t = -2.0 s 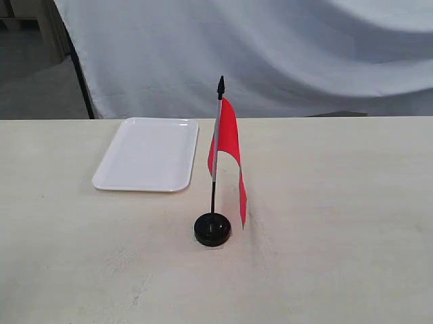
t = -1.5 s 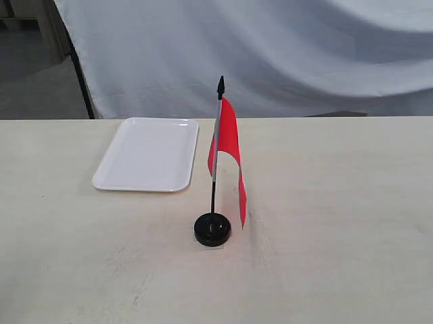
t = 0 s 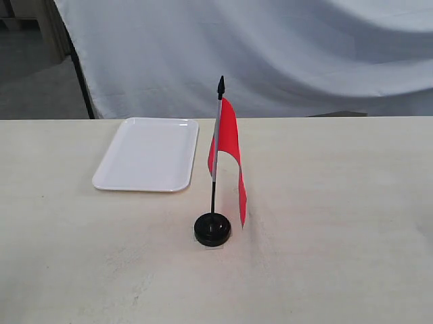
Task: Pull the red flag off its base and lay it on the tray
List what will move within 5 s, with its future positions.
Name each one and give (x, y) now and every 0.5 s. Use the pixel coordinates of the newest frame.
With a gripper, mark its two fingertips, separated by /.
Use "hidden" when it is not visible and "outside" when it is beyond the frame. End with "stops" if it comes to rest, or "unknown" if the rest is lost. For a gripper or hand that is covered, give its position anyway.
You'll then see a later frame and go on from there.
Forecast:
red flag on pole: (225, 146) (225, 146) (225, 146) (225, 146) (225, 146) (222, 144) (222, 144) (219, 144) (203, 127) (186, 110) (170, 98)
robot's right gripper: outside (383, 157)/outside (277, 204)/(321, 194) (221, 191)/(262, 178) (200, 192)/(238, 179) (197, 192)/(231, 179) (212, 186)/(214, 185) (214, 179)/(217, 178) (218, 171)/(222, 170) (204, 125)/(207, 124) (166, 129)/(169, 128)

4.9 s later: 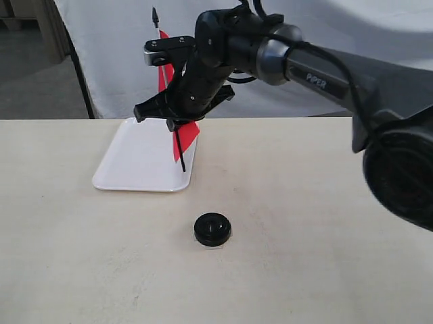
red flag on pole: (173, 96) (161, 106) (157, 115) (157, 124) (159, 140) (157, 148) stops
robot's right gripper: (170, 127)/(173, 127) (155, 133)/(158, 132) (156, 145)/(159, 144) (157, 147)/(160, 146) (155, 150)/(158, 150) (153, 165)/(166, 162) (154, 146)/(168, 143) (179, 149)/(179, 149) (208, 164)/(208, 164) (342, 172)/(342, 172) (420, 170)/(420, 170)

